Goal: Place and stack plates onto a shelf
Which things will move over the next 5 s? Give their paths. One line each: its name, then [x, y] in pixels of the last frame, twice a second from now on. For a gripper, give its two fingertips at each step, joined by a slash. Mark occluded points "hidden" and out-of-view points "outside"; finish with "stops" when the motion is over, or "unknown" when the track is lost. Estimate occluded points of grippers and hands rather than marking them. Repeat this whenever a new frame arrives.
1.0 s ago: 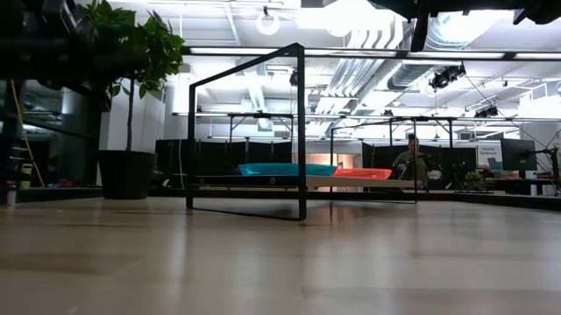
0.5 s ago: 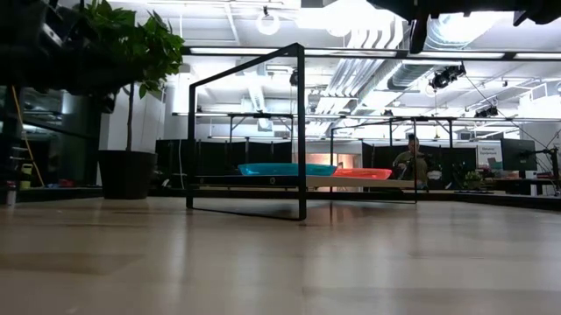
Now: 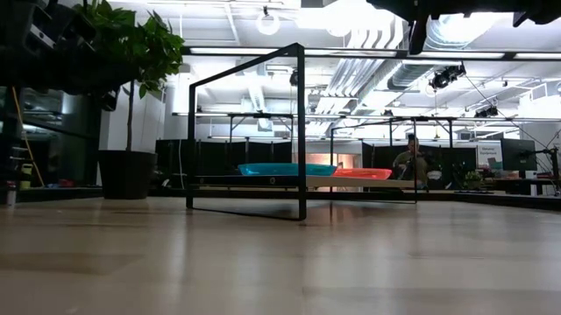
robot's right gripper: outside [379, 17]/[379, 17] [418, 21]/[418, 21] [443, 17]/[443, 17] [452, 18]/[452, 18] [457, 8]/[457, 8] [449, 52]/[449, 52] [445, 78]/[445, 78] stops

